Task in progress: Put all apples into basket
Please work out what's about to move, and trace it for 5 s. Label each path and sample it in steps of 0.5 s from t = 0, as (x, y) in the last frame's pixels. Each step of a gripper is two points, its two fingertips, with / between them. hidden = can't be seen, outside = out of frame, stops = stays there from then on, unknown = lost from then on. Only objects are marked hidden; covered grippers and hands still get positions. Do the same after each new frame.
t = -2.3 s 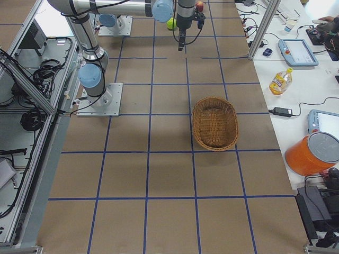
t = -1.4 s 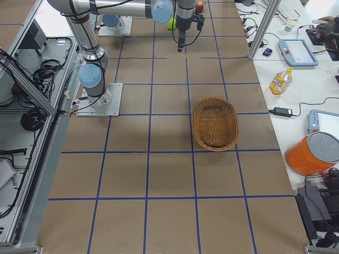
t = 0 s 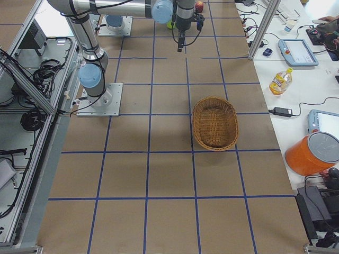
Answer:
green apple: (172, 24) hidden hidden hidden (186, 49) (186, 52) (186, 54) stops
robot's left gripper: (172, 19)/(172, 25) (173, 20)/(173, 25) (178, 20)/(180, 26) (185, 34)/(188, 40) (186, 47)/(188, 53) (186, 44)/(188, 51) (187, 23)/(188, 30) (184, 2)/(183, 9) outside/(177, 1) outside/(171, 2) (173, 2)/(171, 7)
robot's right gripper: (180, 41)/(179, 51) (180, 41)/(179, 51) (180, 41)/(179, 51) (180, 41)/(179, 52) (180, 41)/(180, 52) (181, 44)/(180, 55) (186, 46)/(185, 56) (189, 43)/(187, 52) (190, 43)/(187, 51) (192, 44)/(189, 52) (190, 46)/(187, 54)

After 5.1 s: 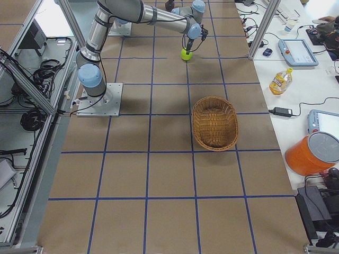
green apple: (186, 55) (188, 53) (189, 51) (192, 57) (199, 83) (206, 108) (212, 128) (211, 134) (211, 139) stops
dark purple apple: (169, 6) (171, 4) (172, 3) (174, 7) (177, 23) (180, 40) (183, 52) (183, 52) (183, 52) hidden hidden
robot's left gripper: (173, 2)/(171, 8) (174, 4)/(171, 9) (176, 3)/(174, 7) (179, 3)/(178, 8) (183, 21)/(184, 26) (185, 44)/(187, 49) (186, 47)/(188, 53) (189, 31)/(192, 36) (193, 8)/(194, 13) outside/(197, 3) outside/(200, 1)
robot's right gripper: (190, 47)/(187, 54) (189, 50)/(186, 57) (188, 50)/(186, 57) (194, 48)/(192, 55) (204, 70)/(203, 80) (209, 102)/(211, 113) (212, 126)/(217, 137) (211, 132)/(215, 143) (211, 130)/(216, 142) (207, 104)/(211, 117) (202, 70)/(203, 81)

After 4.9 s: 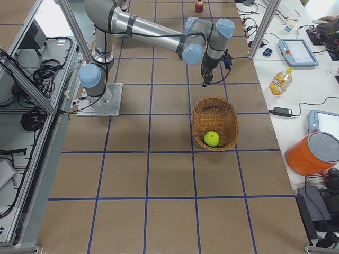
dark purple apple: hidden hidden hidden (183, 52) (183, 52) (185, 51) (187, 50) (192, 60) (199, 84) (207, 107) (212, 121)
red apple: (199, 7) hidden hidden hidden (199, 7) hidden hidden hidden hidden hidden (188, 55)
robot's left gripper: outside/(200, 1) outside/(200, 3) (201, 1)/(200, 6) (200, 3)/(198, 9) (200, 4)/(198, 9) (199, 4)/(198, 8) (196, 8)/(196, 12) (195, 21)/(196, 25) (189, 38)/(190, 44) (184, 46)/(184, 52) (186, 43)/(187, 50)
robot's right gripper: (203, 75)/(204, 87) (196, 49)/(195, 58) (191, 41)/(189, 50) (188, 41)/(185, 50) (187, 45)/(185, 54) (186, 49)/(184, 57) (188, 47)/(186, 54) (198, 53)/(195, 60) (209, 84)/(209, 93) (214, 108)/(215, 118) (214, 118)/(216, 128)

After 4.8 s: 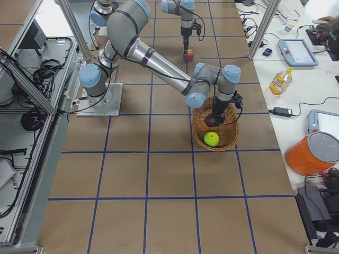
red apple: (188, 55) (188, 55) (188, 55) (188, 55) (188, 55) (188, 55) (188, 55) (188, 55) (191, 54) (198, 58) (205, 71)
robot's left gripper: (186, 45)/(186, 52) (186, 35)/(186, 43) (180, 12)/(181, 19) outside outside outside outside outside outside outside outside
robot's right gripper: (214, 116)/(216, 126) (213, 118)/(216, 130) (210, 104)/(213, 117) (206, 69)/(207, 79) (200, 50)/(197, 60) (195, 47)/(192, 55) (191, 48)/(188, 56) (190, 51)/(186, 59) (192, 52)/(190, 58) (200, 52)/(197, 59) (207, 69)/(205, 77)

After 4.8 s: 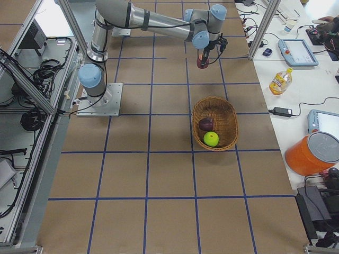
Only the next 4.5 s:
red apple: (202, 62) (208, 83) (213, 102) (211, 109) (211, 110) stops
robot's right gripper: (204, 59)/(202, 67) (209, 83)/(209, 91) (213, 100)/(215, 109) (211, 106)/(213, 115) (208, 106)/(210, 118) (205, 90)/(207, 102) (197, 54)/(196, 65) (185, 37)/(184, 46) (183, 38)/(181, 48) (178, 39)/(176, 49)

